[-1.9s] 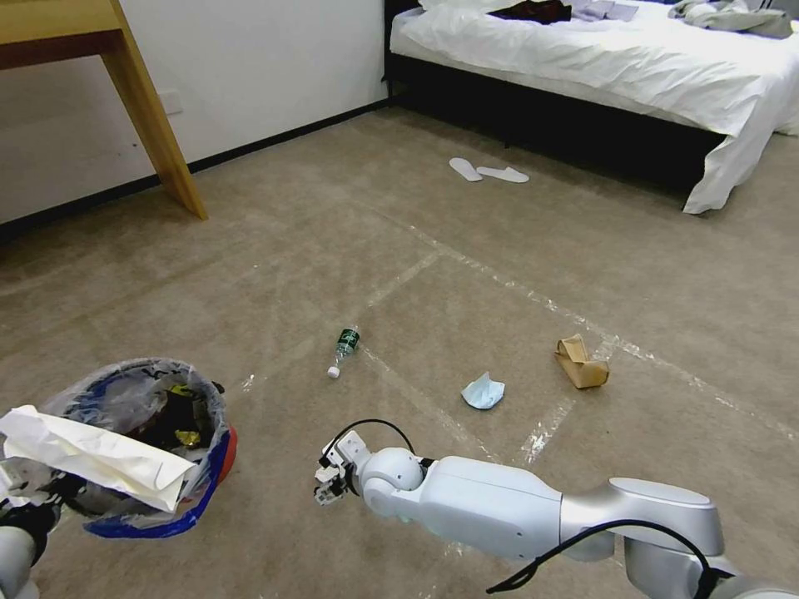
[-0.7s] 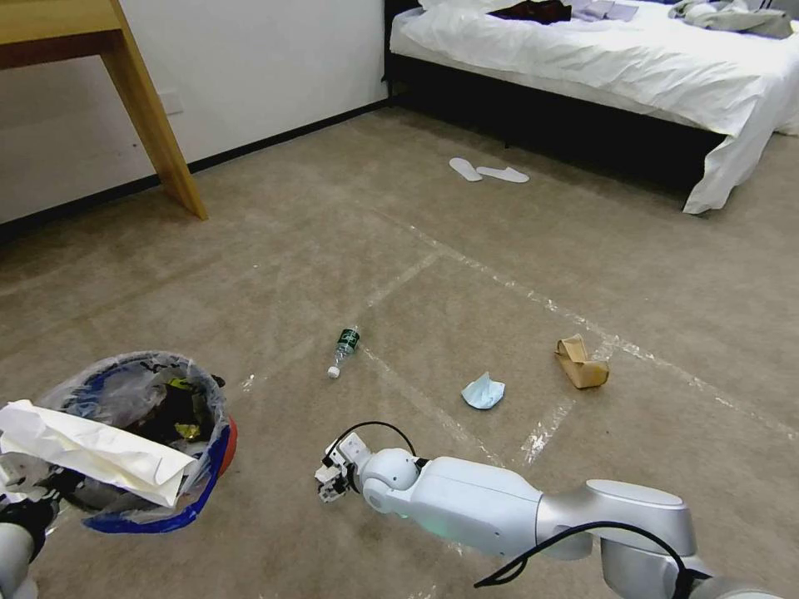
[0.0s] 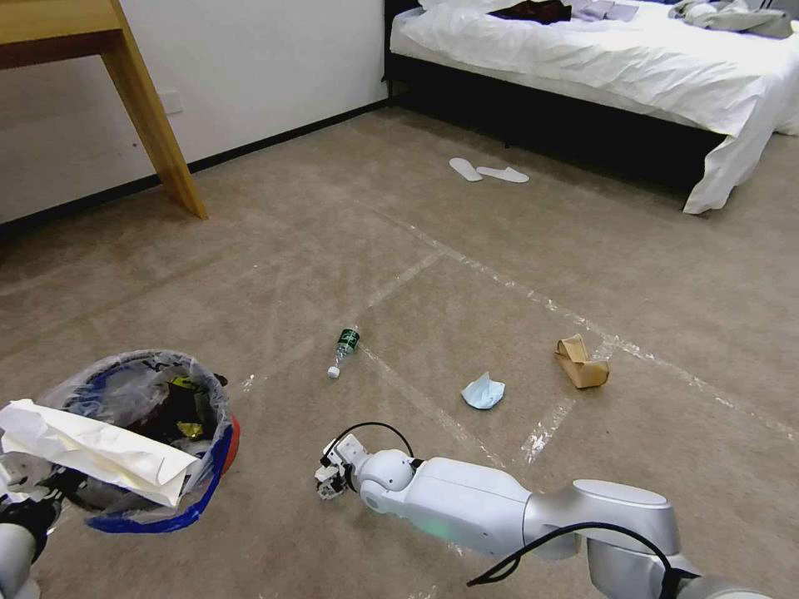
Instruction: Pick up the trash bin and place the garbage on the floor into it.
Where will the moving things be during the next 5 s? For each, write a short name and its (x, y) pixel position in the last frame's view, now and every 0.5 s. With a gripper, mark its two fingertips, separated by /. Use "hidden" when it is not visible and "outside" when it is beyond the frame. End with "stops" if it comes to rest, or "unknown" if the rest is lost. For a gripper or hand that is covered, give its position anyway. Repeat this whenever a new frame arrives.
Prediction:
crumpled white tissue: hidden hidden hidden (330, 472) (331, 471) (323, 452) (337, 382) (325, 292) (207, 277) (110, 406) (115, 433)
robot's right gripper: (348, 452)/(319, 482) (346, 461)/(320, 488) (341, 467)/(326, 482) (339, 468)/(330, 477) (336, 472)/(336, 472) (329, 463)/(329, 463) (356, 376)/(356, 376) (323, 290)/(323, 290) (207, 298)/(207, 299) (127, 413)/(127, 413) (122, 452)/(122, 453)

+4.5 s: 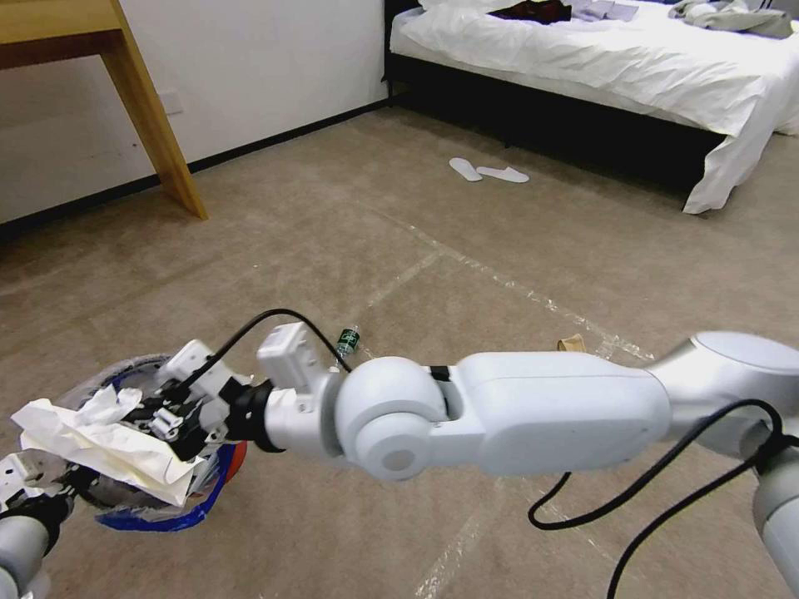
long white paper bag: (107, 451) (107, 450) (107, 449) (107, 448) (106, 444) (103, 437) (103, 432) (106, 430) (106, 427) (108, 424) (117, 423)
crumpled white tissue: (110, 406) (115, 433) (119, 460) (114, 483) (105, 490) (109, 485) (115, 474) (114, 465) (121, 454) (133, 443) (152, 438)
robot's right gripper: (127, 413)/(127, 413) (122, 452)/(122, 453) (140, 472)/(140, 472) (139, 480)/(138, 480) (129, 490)/(129, 490) (132, 482)/(131, 483) (140, 469)/(139, 469) (137, 459)/(137, 460) (139, 450)/(139, 450) (156, 437)/(156, 437) (172, 432)/(171, 433)

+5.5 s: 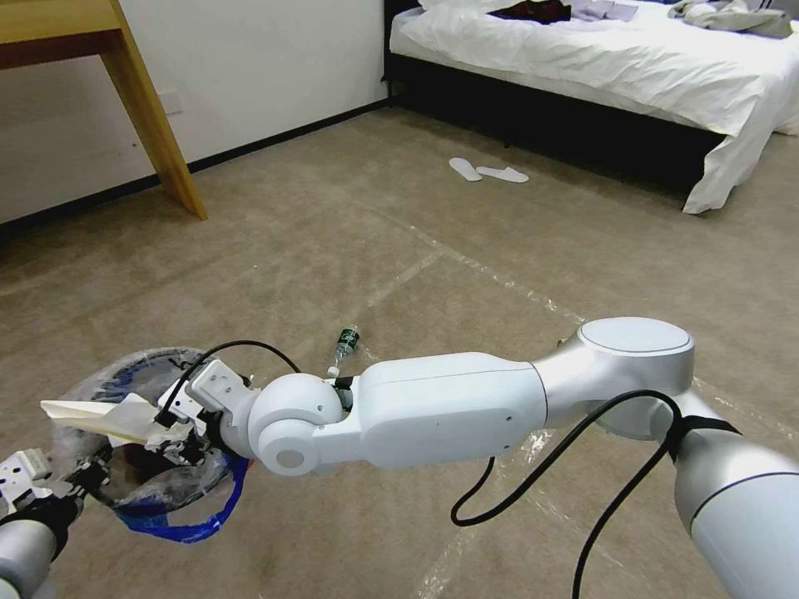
trash bin with plastic liner: (152, 438) (154, 438) (153, 434) (152, 434) (151, 434) (147, 432) (145, 428) (141, 425) stops
long white paper bag: (132, 421) (134, 427) (134, 422) (132, 429) (129, 437) (123, 435) (121, 431) (118, 427) stops
crumpled white tissue: (166, 436) (171, 451) (180, 444) hidden hidden hidden hidden hidden hidden hidden hidden
light blue face mask: hidden hidden hidden hidden hidden (483, 392) (483, 392) (483, 392) (483, 396) (484, 406) (484, 416)
robot's left gripper: (110, 449)/(110, 449) (111, 450)/(111, 450) (112, 445)/(112, 445) (109, 451)/(110, 450) (110, 449)/(110, 449) (99, 447)/(99, 447) (98, 442)/(98, 441) (93, 436)/(93, 436) stops
robot's right gripper: (193, 413)/(166, 444) (211, 381)/(160, 436) (216, 373)/(172, 429) (220, 355)/(180, 415) (183, 325)/(128, 384) (375, 88)/(309, 84) (662, 147)/(606, 140) (754, 253)/(665, 252) (738, 291)/(655, 283) (713, 300)/(635, 292) (694, 302)/(619, 294)

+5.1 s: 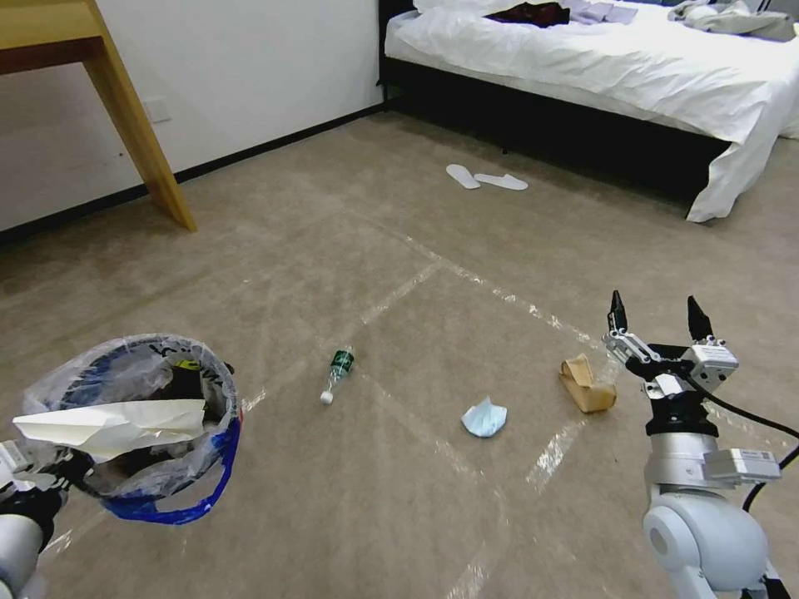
long white paper bag: (112, 426) (111, 429) (110, 433) (108, 436) (104, 437) (100, 438) (101, 437) (101, 436) (104, 434) (107, 435) (113, 439)
light blue face mask: (484, 418) (486, 427) (487, 436) (488, 442) (488, 442) (488, 442) (488, 442) (488, 442) (488, 443) (486, 411) (422, 312)
robot's left gripper: (89, 437)/(90, 437) (90, 442)/(90, 442) (88, 446)/(88, 446) (84, 450)/(84, 449) (77, 453)/(77, 453) (75, 451)/(75, 451) (76, 451)/(76, 450) (77, 449)/(77, 449) (80, 447)/(80, 446) (80, 449)/(81, 449) (93, 454)/(93, 454)
robot's right gripper: (695, 301)/(619, 294) (679, 316)/(611, 303) (582, 434)/(532, 412) (540, 457)/(493, 440) (500, 458)/(459, 441) (496, 437)/(458, 418) (499, 442)/(461, 423) (498, 440)/(465, 423) (493, 438)/(480, 431) (487, 432)/(487, 432) (436, 278)/(436, 278)

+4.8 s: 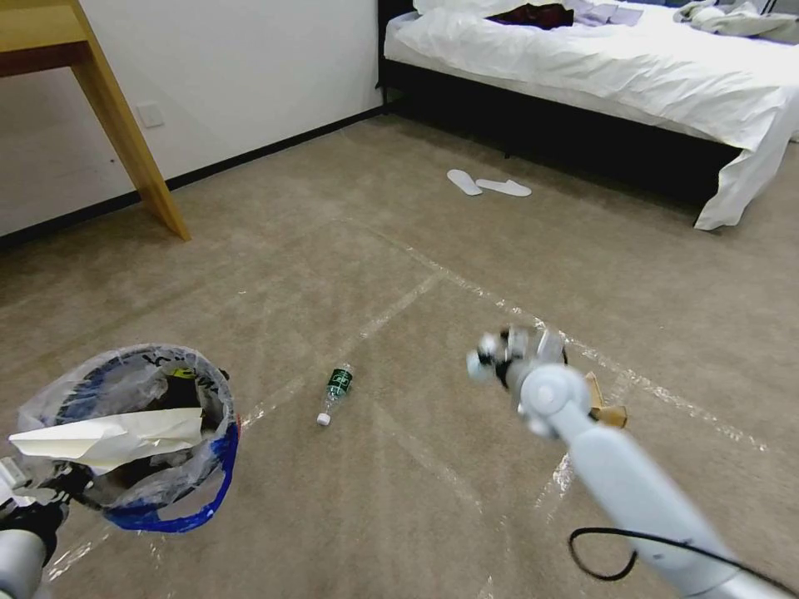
long white paper bag: (110, 437) (119, 442) (123, 440) (126, 437) (126, 435) (127, 433) (127, 433) (127, 434) (127, 435) (122, 435) (110, 434)
light blue face mask: (483, 362) (330, 237) (218, 312) (132, 380) (148, 411) (158, 413) (161, 412) (177, 419) (196, 421) stops
robot's left gripper: (86, 451)/(87, 451) (96, 455)/(96, 455) (103, 452)/(103, 452) (103, 449)/(103, 449) (103, 444)/(103, 444) (106, 443)/(106, 442) (106, 442)/(106, 442) (106, 443)/(106, 443) (107, 445)/(107, 445) (98, 445)/(99, 445) (88, 444)/(88, 444)
robot's right gripper: (484, 365)/(483, 365) (329, 236)/(328, 236) (194, 301)/(193, 301) (126, 384)/(126, 384) (152, 414)/(152, 415) (168, 406)/(168, 406) (164, 408)/(164, 408) (170, 398)/(152, 429) (177, 369)/(136, 433) (261, 198)/(196, 228) (659, 60)/(597, 48)

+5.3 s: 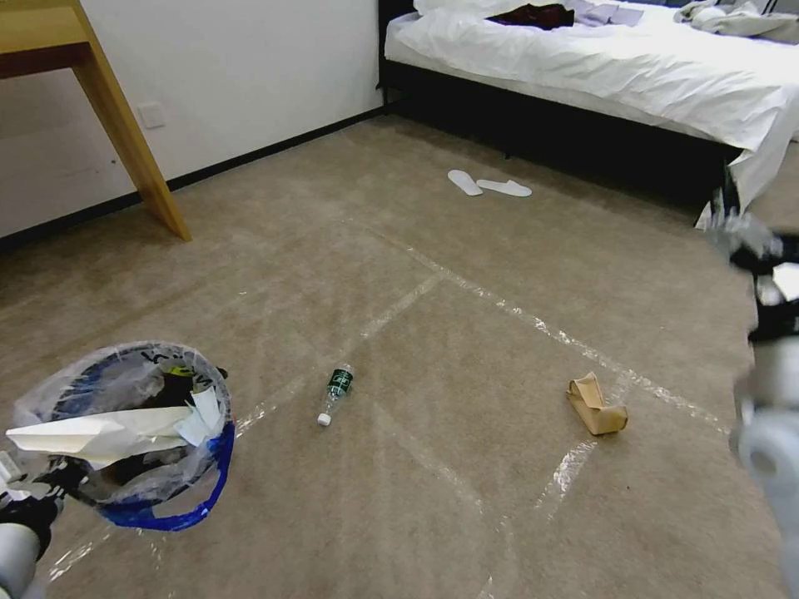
trash bin with plastic liner: (130, 432) (129, 432) (129, 432) (129, 432) (128, 433) (123, 435) (117, 437) (106, 443) (100, 446) (97, 447) (94, 449)
long white paper bag: (105, 434) (103, 434) (102, 434) (102, 434) (101, 435) (97, 438) (91, 442) (79, 447) (72, 451) (70, 452) (66, 454)
light blue face mask: (198, 418) (198, 418) (198, 418) (198, 418) (198, 418) (195, 420) (191, 422) (178, 425) (171, 427) (167, 429) (161, 431)
robot's left gripper: (83, 447)/(83, 447) (83, 448)/(83, 448) (80, 448)/(80, 448) (81, 449)/(81, 449) (80, 450)/(80, 449) (76, 451)/(76, 450) (68, 456)/(68, 456) (51, 465)/(51, 465) (44, 471)/(44, 470) (41, 473)/(42, 473) (35, 476)/(35, 476)
robot's right gripper: outside/(731, 149) (770, 266)/(677, 259) (734, 275)/(650, 268) (725, 277)/(643, 270) (713, 280)/(634, 273) (695, 276)/(619, 271) (545, 282)/(493, 268) (426, 366)/(381, 352) (393, 421)/(348, 409) (392, 436)/(348, 428) (383, 441)/(339, 436)

